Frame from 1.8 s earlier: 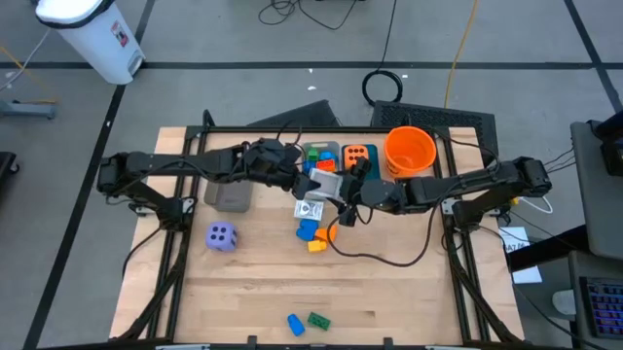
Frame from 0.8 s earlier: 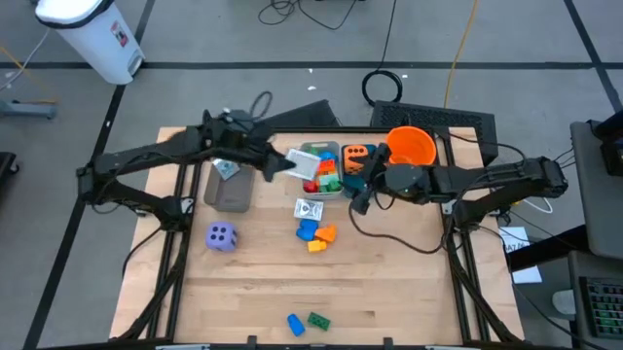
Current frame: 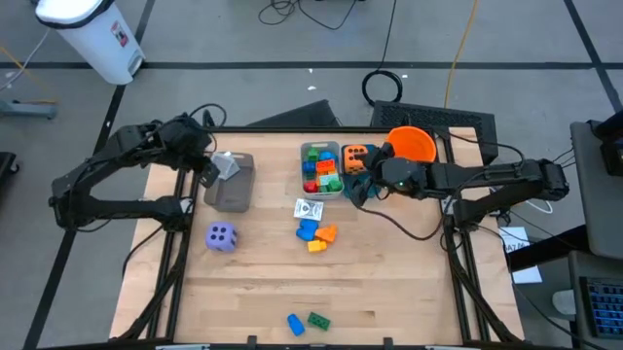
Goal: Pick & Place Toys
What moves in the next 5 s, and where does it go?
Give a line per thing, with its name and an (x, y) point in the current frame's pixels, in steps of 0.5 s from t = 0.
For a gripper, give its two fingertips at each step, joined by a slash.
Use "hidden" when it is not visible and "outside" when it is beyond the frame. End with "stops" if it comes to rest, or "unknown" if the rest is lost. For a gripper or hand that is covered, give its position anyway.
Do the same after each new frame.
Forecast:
white card box: (224, 165) (226, 174) (230, 178) (230, 175) (229, 173) (228, 173) (228, 173) hidden hidden hidden (228, 173)
robot's left gripper: (212, 164)/(215, 167) (221, 176)/(224, 179) (227, 179)/(229, 182) (225, 174)/(228, 177) (222, 170)/(228, 177) (220, 147)/(226, 156) (230, 148)/(236, 156) (258, 150)/(261, 157) (279, 177)/(278, 187) (283, 202)/(281, 214) (283, 199)/(282, 210)
robot's right gripper: (341, 173)/(353, 156) (340, 189)/(351, 175) stops

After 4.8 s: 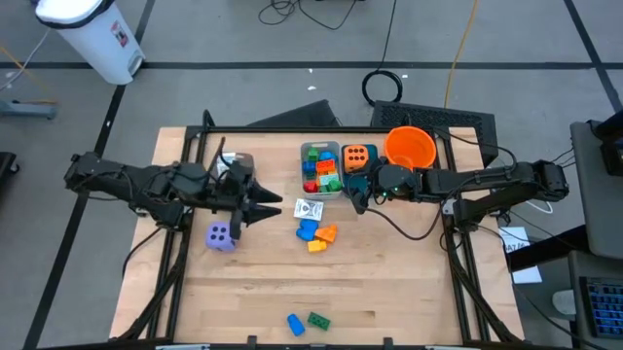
robot's left gripper: (283, 199)/(282, 211) (283, 198)/(282, 209) (284, 204)/(283, 216) (279, 213)/(279, 226) (277, 208)/(278, 222) (278, 201)/(280, 214) (280, 187)/(283, 199) (281, 186)/(284, 198) (282, 197)/(283, 209) stops
robot's right gripper: (341, 187)/(352, 172) (341, 187)/(352, 172) (341, 187)/(352, 172) (341, 187)/(352, 172) (341, 187)/(352, 172) (341, 187)/(352, 172) (340, 187)/(351, 172) (327, 212)/(331, 191) (326, 240)/(327, 219) (329, 243)/(331, 223) (329, 239)/(333, 221)

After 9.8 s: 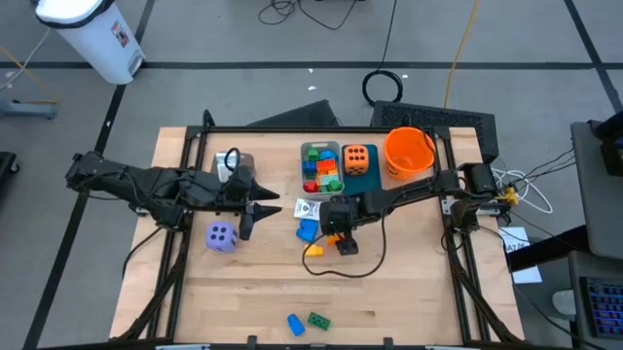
orange toy block: (335, 236) (335, 236) (334, 235) (334, 234) (333, 232) (332, 231) (328, 221) (325, 189) (323, 170) (317, 169) (314, 171)
robot's left gripper: (281, 197)/(282, 209) (281, 197)/(282, 209) (281, 197)/(282, 209) (281, 197)/(282, 209) (281, 197)/(282, 209) (281, 197)/(283, 209) (281, 196)/(283, 208) (282, 186)/(285, 197) (285, 181)/(287, 192) stops
robot's right gripper: (335, 243)/(331, 222) (341, 244)/(338, 223) (335, 241)/(333, 220) (335, 240)/(332, 222) (334, 238)/(333, 223) (334, 235)/(333, 226) (328, 231)/(328, 221) (323, 193)/(326, 184) (319, 162)/(323, 153) (315, 172)/(317, 164) (311, 176)/(315, 164)

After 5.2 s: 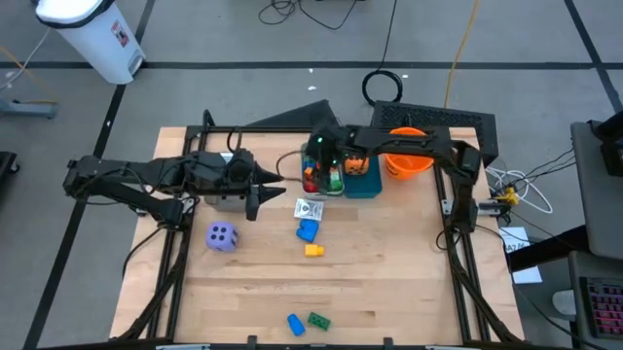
yellow toy block: (313, 250) (313, 250) (313, 250) (313, 250) (313, 250) (313, 250) (314, 240) (316, 216) (316, 173) stops
robot's left gripper: (284, 179)/(286, 190) (283, 201)/(283, 212) (278, 223)/(278, 236) (276, 227)/(275, 240) (277, 223)/(277, 236) (278, 221)/(277, 234) (277, 221)/(277, 234) (278, 214)/(279, 227) (284, 181)/(288, 189) (302, 167)/(305, 171) (309, 165)/(313, 168)
robot's right gripper: (310, 174)/(314, 161) (307, 183)/(310, 169) (306, 241)/(308, 222) (315, 252)/(317, 236) (313, 257)/(315, 241) (311, 256)/(314, 242) (313, 259)/(314, 252) (315, 221)/(317, 213) (316, 179)/(318, 170) (314, 175)/(317, 166) (317, 173)/(320, 164)

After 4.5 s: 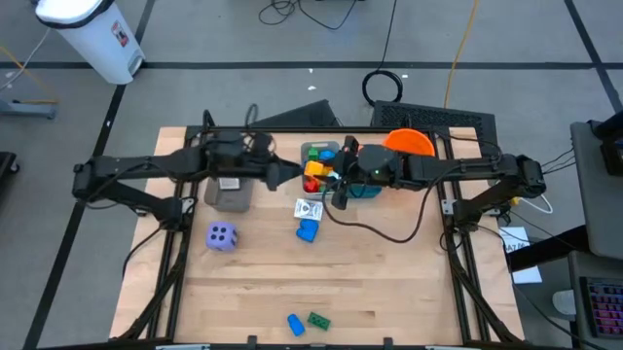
yellow toy block: (316, 169) (319, 170) (321, 171) (323, 171) (324, 169) (327, 173) (326, 182) (322, 186) stops
robot's left gripper: (302, 167)/(305, 171) (309, 165)/(313, 168) (314, 157)/(317, 160) (327, 163)/(329, 164) (326, 167)/(328, 169) (324, 159)/(325, 160) (317, 144)/(317, 144) (313, 149)/(313, 151) (293, 193)/(292, 197) (279, 243)/(279, 248) (280, 246)/(280, 251)
robot's right gripper: (314, 175)/(317, 166) (317, 173)/(320, 164) (317, 171)/(319, 161) (318, 174)/(321, 165) (319, 173)/(322, 161) (328, 162)/(335, 145) (335, 153)/(342, 137) (331, 167)/(335, 151) (330, 211)/(330, 193) (321, 272)/(318, 254) (325, 324)/(320, 306)

